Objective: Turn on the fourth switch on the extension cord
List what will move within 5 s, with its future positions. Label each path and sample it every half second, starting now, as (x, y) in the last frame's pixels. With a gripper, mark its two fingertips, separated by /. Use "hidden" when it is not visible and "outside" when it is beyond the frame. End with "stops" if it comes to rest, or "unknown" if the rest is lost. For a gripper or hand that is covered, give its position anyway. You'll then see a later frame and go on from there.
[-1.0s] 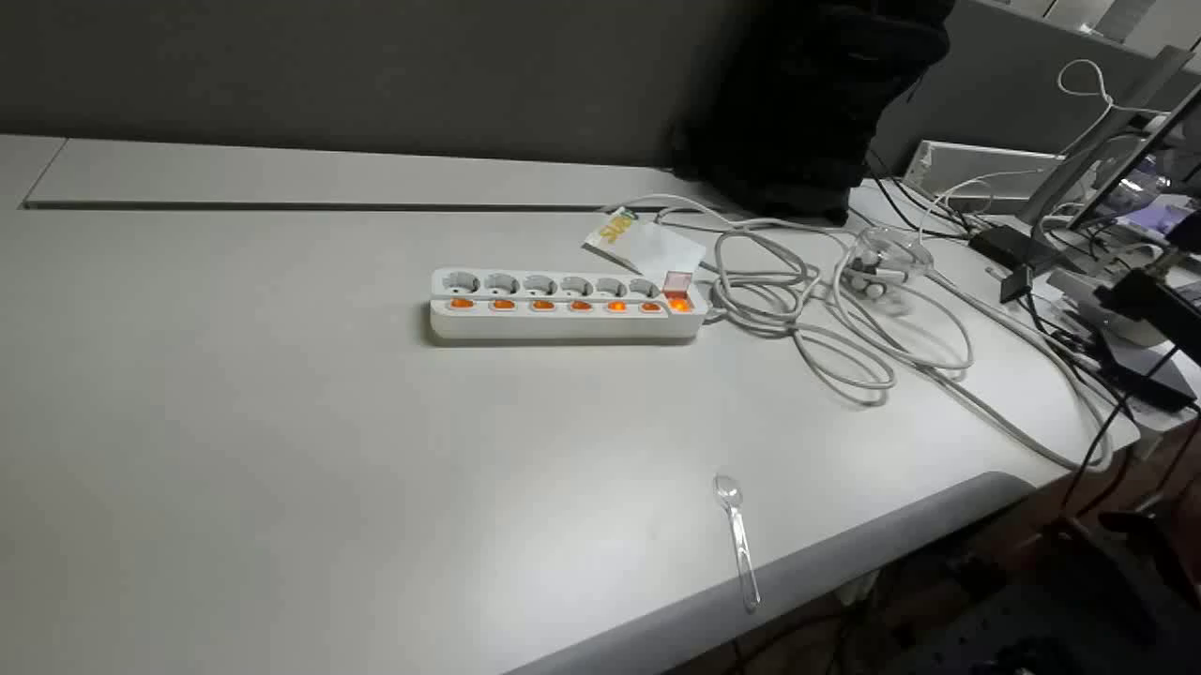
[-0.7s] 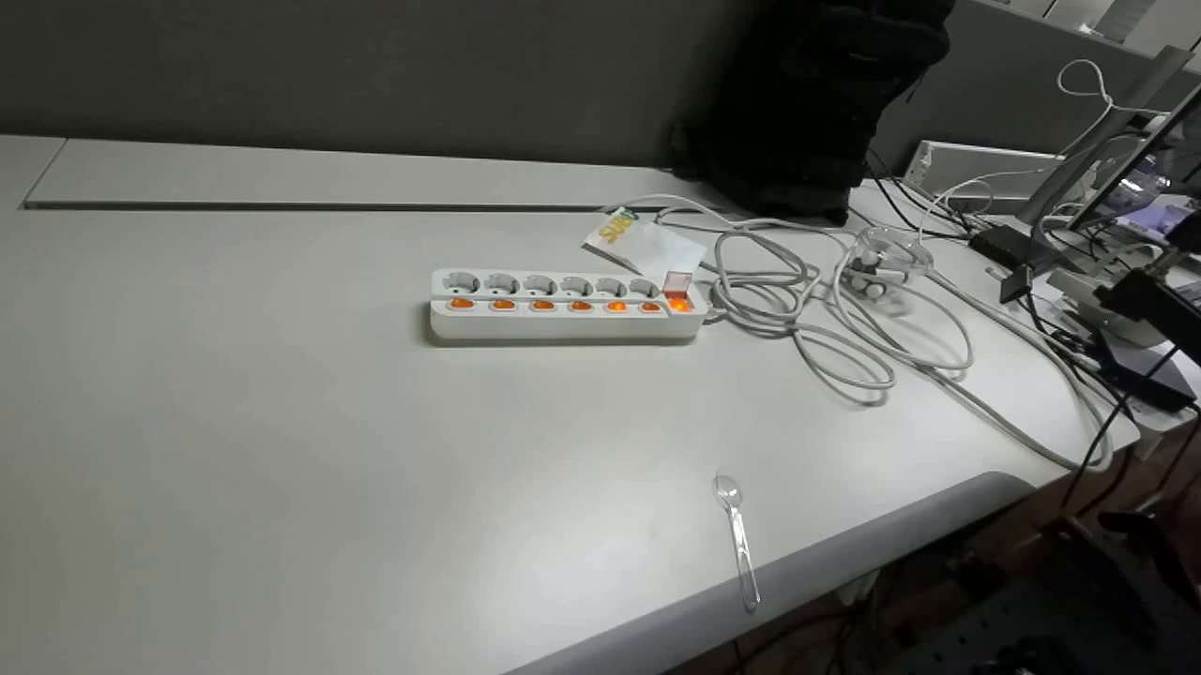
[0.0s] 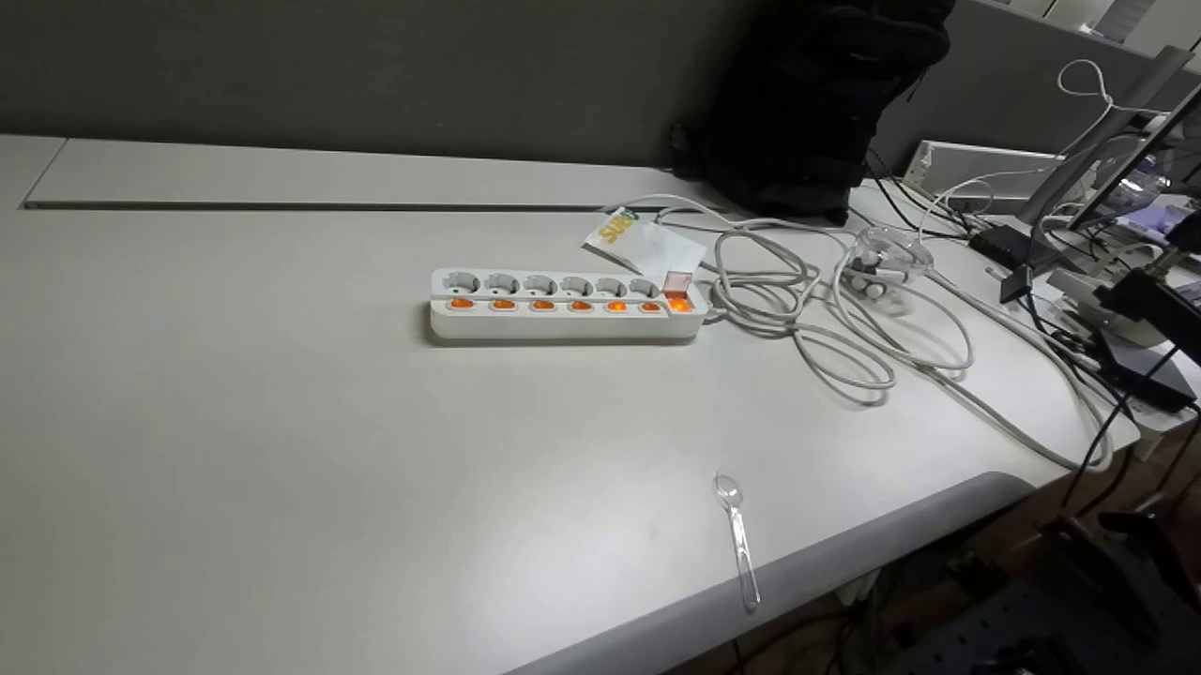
gripper: outside outside (753, 5)/outside (692, 143)/(668, 138) (710, 219)/(709, 219) (706, 220)/(705, 220) (705, 248)/(704, 248) (670, 270)/(670, 270) (615, 285)/(614, 284) (568, 299)/(568, 299) (561, 302)/(560, 301)

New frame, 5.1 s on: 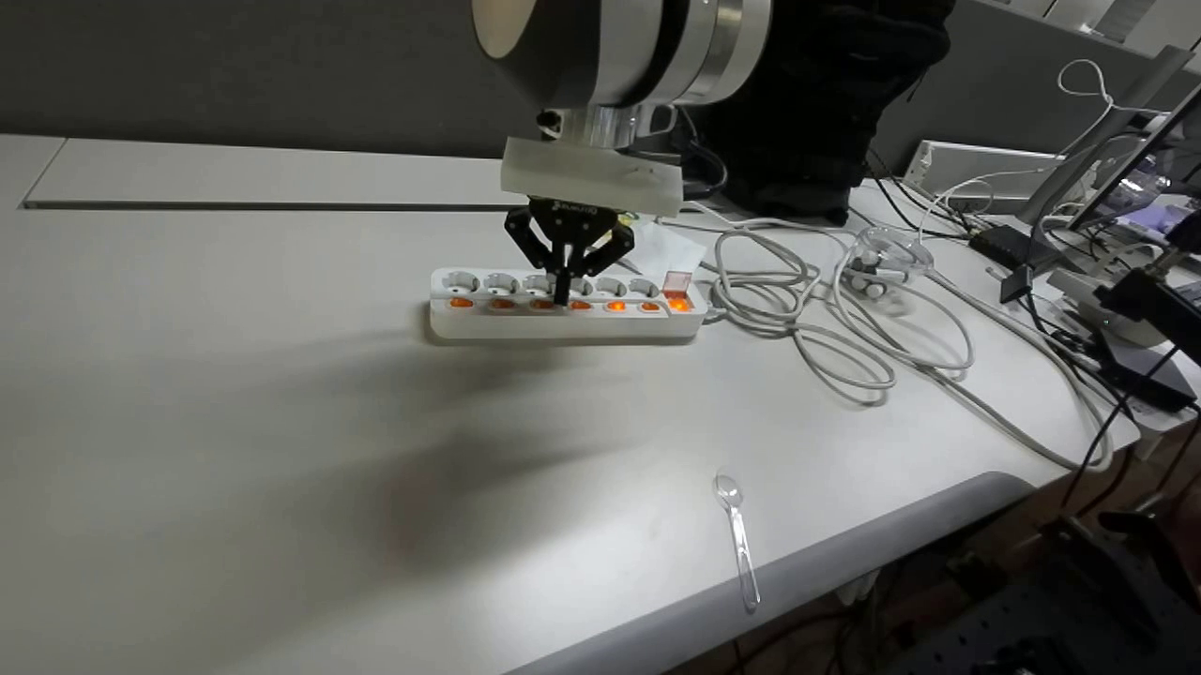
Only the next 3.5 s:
gripper: (561, 301)/(560, 301) (563, 295)/(563, 295) (565, 293)/(564, 292) (592, 301)/(591, 301) (589, 298)/(589, 298) (580, 299)/(579, 299) stops

